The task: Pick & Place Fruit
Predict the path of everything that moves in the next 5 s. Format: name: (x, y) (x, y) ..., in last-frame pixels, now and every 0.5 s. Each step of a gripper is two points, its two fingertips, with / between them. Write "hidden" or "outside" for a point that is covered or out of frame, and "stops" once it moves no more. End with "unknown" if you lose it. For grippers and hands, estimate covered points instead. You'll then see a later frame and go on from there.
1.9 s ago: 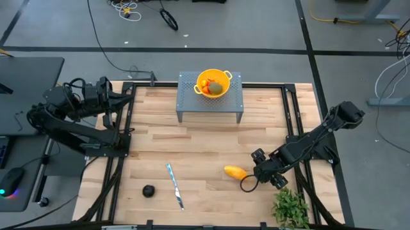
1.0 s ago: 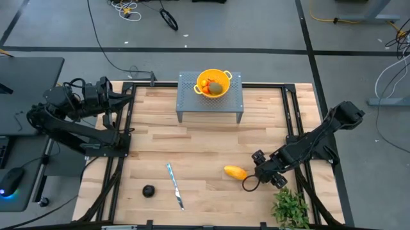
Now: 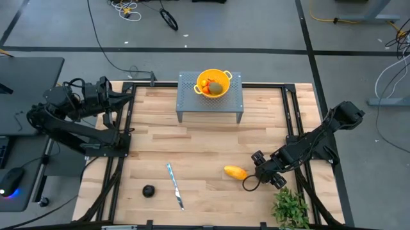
brown kiwi: hidden hidden hidden hidden hidden hidden (233, 144) (238, 127) (247, 116) (249, 112) (252, 96)
robot's right gripper: (265, 180)/(257, 171) (266, 181)/(258, 172) (263, 183)/(255, 173) (260, 181)/(253, 171) (247, 172)/(242, 161) (242, 166)/(237, 155) (233, 151)/(230, 139) (235, 133)/(235, 121) (243, 122)/(246, 109) (245, 118)/(248, 106) (247, 101)/(252, 90)

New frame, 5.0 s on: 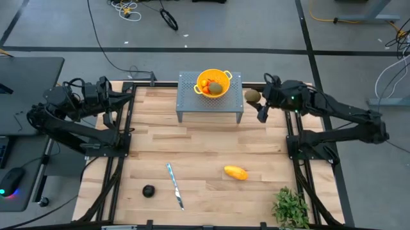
brown kiwi: (252, 96) (247, 92) (241, 87) (236, 83) (228, 80) (224, 76) (226, 69) (229, 61) (229, 58) (228, 56) (224, 58)
robot's right gripper: (247, 101)/(252, 90) (248, 96)/(253, 85) (238, 86)/(244, 75) (230, 88)/(235, 77) (222, 83)/(227, 72) (217, 81)/(222, 70) (219, 73)/(225, 63) (223, 63)/(231, 54) (224, 59)/(232, 50) (225, 54)/(232, 46) (216, 62)/(223, 54)

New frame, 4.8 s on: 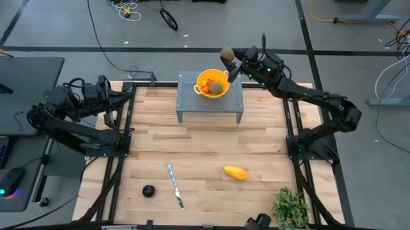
brown kiwi: (227, 54) (219, 63) (214, 69) (213, 70) (213, 72) (212, 75) (212, 78) stops
robot's right gripper: (221, 57)/(228, 49) (211, 67)/(218, 59) (207, 73)/(213, 66) (207, 73)/(214, 66) (207, 74)/(214, 66) (206, 77)/(213, 68) (207, 77)/(214, 67) (208, 77)/(214, 67) (203, 91)/(207, 79) (199, 106)/(202, 93) (207, 111)/(208, 97)

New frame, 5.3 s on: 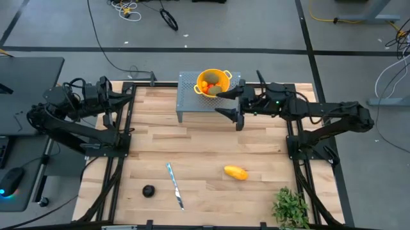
robot's left gripper: (135, 96)/(135, 96) (135, 96)/(135, 96) (135, 98)/(135, 98) (135, 98)/(135, 98) (135, 101)/(135, 101) (147, 119)/(147, 119) (157, 134)/(157, 134) (161, 153)/(161, 153) (156, 166)/(156, 167) (145, 177)/(144, 177) (146, 191)/(146, 191)
robot's right gripper: (215, 109)/(216, 96) (218, 112)/(219, 99) (227, 119)/(226, 109) (240, 114)/(239, 109) (240, 116)/(240, 114) stops

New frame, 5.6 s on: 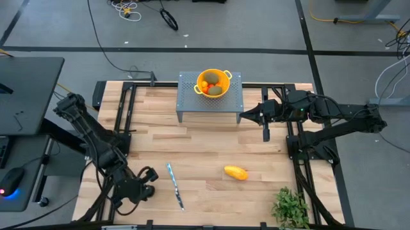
robot's left gripper: (146, 200)/(146, 200) (147, 196)/(144, 197) (151, 193)/(143, 198) (156, 191)/(142, 201) (157, 192)/(142, 202) (157, 193)/(142, 201) (155, 190)/(140, 197) stops

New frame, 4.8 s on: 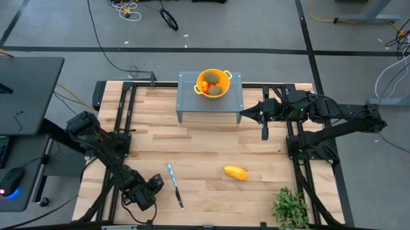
dark round fruit: hidden hidden hidden hidden hidden (165, 151) (164, 134) (167, 123) (163, 116) (159, 109) (154, 102)
robot's left gripper: (154, 190)/(143, 197) (153, 191)/(142, 198) (158, 191)/(147, 197) (167, 186)/(156, 193) (170, 170)/(161, 180) (171, 151)/(164, 163) (171, 127)/(169, 142) (171, 117)/(171, 131) (166, 104)/(167, 119) (158, 97)/(160, 111) (158, 93)/(161, 108)

